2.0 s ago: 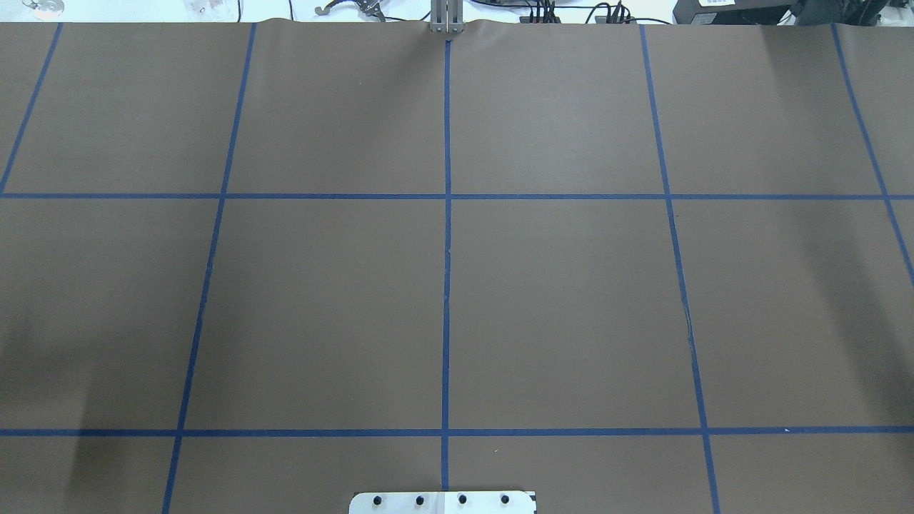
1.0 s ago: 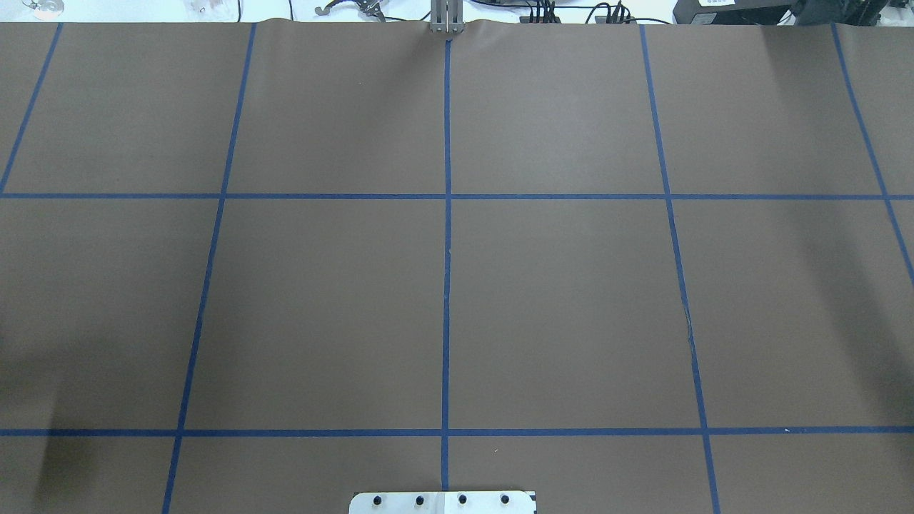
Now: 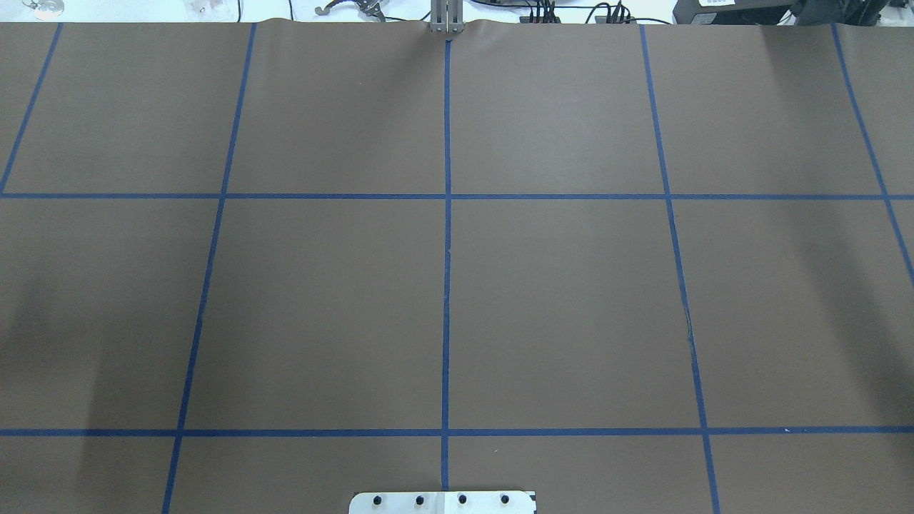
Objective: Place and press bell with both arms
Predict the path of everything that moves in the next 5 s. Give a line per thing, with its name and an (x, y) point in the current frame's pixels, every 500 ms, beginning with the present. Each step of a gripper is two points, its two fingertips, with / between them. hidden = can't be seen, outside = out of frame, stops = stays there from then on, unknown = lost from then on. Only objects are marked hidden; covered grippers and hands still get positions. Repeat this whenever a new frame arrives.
light blue call bell: hidden hidden (17, 114) (139, 85) (273, 98) (368, 128) (419, 167) (438, 192) (446, 204) (448, 213) (450, 218)
robot's left gripper: outside outside outside (120, 73)/(163, 69) (279, 85)/(316, 85) (375, 116)/(409, 118) (409, 158)/(441, 162) (427, 184)/(459, 189) (439, 194)/(471, 200) (433, 189)/(480, 197) (395, 127)/(443, 136)

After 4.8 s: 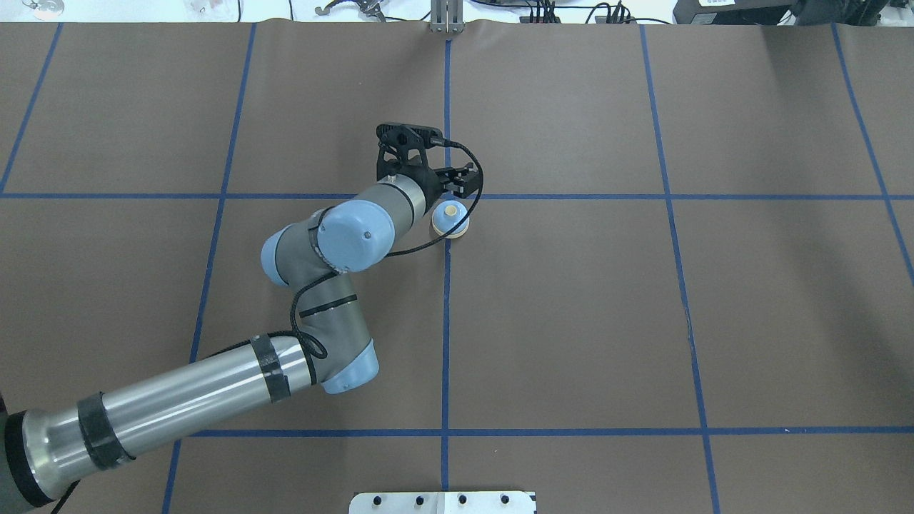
robot's left gripper: (421, 157)/(468, 165) (331, 97)/(378, 106) (202, 103)/(249, 116) (106, 133)/(155, 147) (19, 149)/(68, 167) outside/(38, 176) outside/(32, 179) outside/(28, 182) outside/(27, 183) outside/(27, 183) outside/(17, 187)
robot's right gripper: outside (814, 119)/(873, 113) (610, 112)/(658, 115) (533, 159)/(537, 159) (470, 187)/(470, 187) (449, 202)/(449, 202) (447, 206)/(447, 206) (449, 211)/(449, 211) (451, 214)/(451, 214) (450, 209)/(450, 209) (455, 185)/(455, 185)

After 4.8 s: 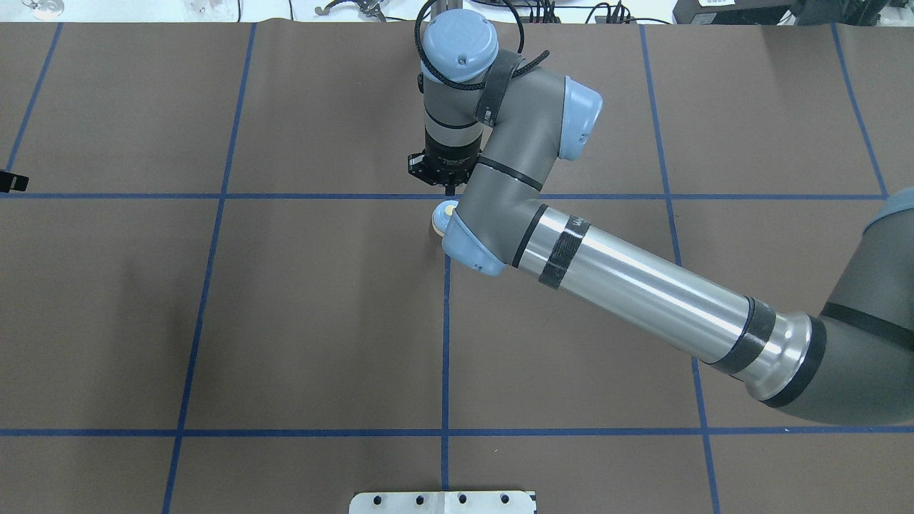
robot's left gripper: outside/(25, 184) outside outside outside outside outside stops
robot's right gripper: (448, 193)/(448, 193) (487, 174)/(512, 175) (634, 152)/(693, 144) (833, 164)/(889, 150) outside outside outside outside stops

